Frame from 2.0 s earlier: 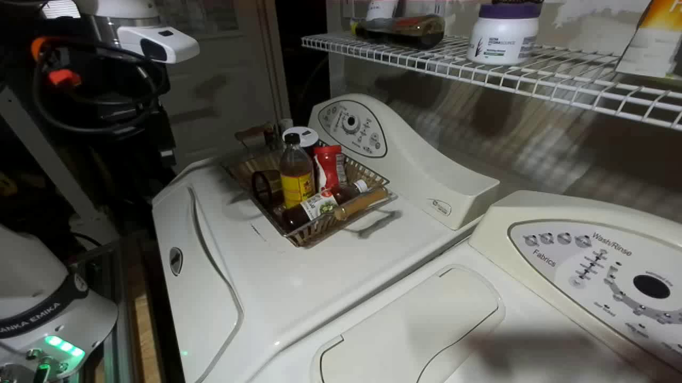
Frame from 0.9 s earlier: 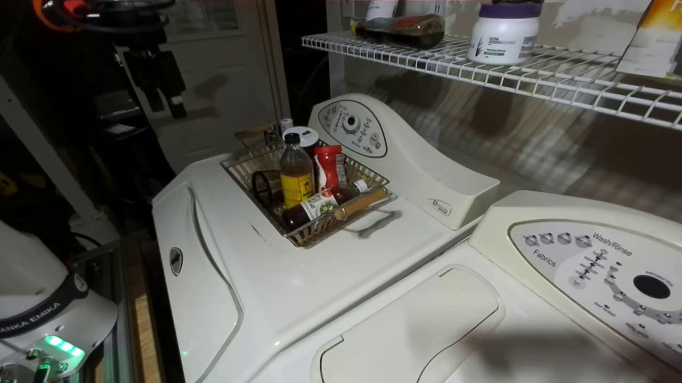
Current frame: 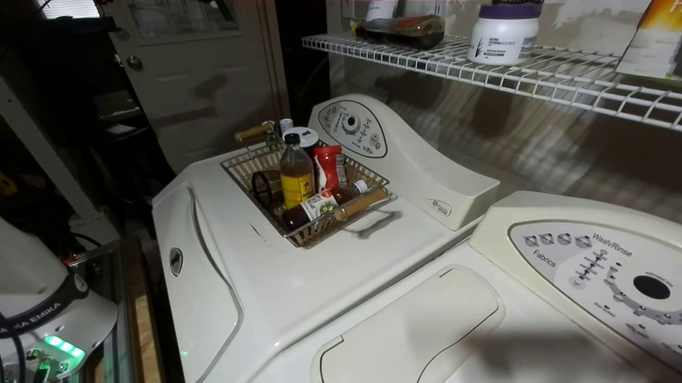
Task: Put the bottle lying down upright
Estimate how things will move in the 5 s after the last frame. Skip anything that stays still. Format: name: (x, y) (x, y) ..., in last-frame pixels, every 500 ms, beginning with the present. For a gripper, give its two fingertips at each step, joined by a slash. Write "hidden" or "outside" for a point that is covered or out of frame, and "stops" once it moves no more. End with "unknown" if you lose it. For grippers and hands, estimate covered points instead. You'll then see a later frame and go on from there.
gripper: outside/(233, 16) outside/(246, 8) outside outside outside/(307, 5) outside/(321, 10) outside/(333, 16) (362, 8)/(342, 27) (371, 13)/(352, 30) (382, 16)/(363, 34) (384, 27)/(369, 40)

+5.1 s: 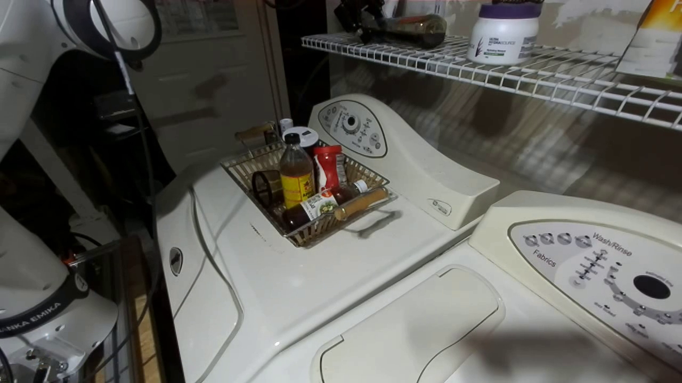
dark bottle with orange label: (405, 30) (405, 30) (405, 30) (405, 30) (409, 29) (404, 25) (397, 20) (392, 17) (390, 14) stops
gripper: (384, 26)/(368, 40) (384, 17)/(366, 34) (380, 17)/(361, 34) (378, 29)/(363, 41) (376, 31)/(367, 39) (378, 14)/(366, 23) outside/(367, 3) outside outside outside outside

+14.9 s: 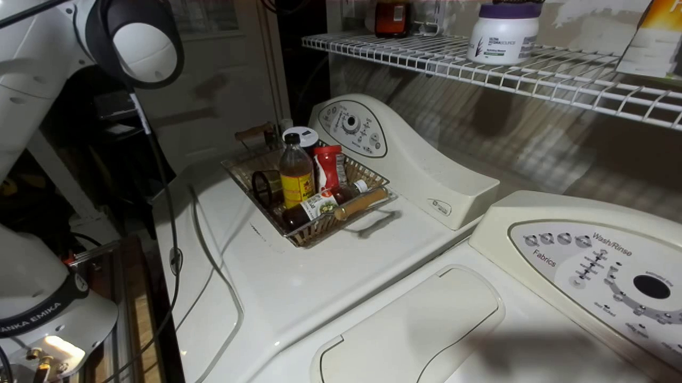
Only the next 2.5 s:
gripper: outside outside outside outside (354, 0)/(321, 1) outside

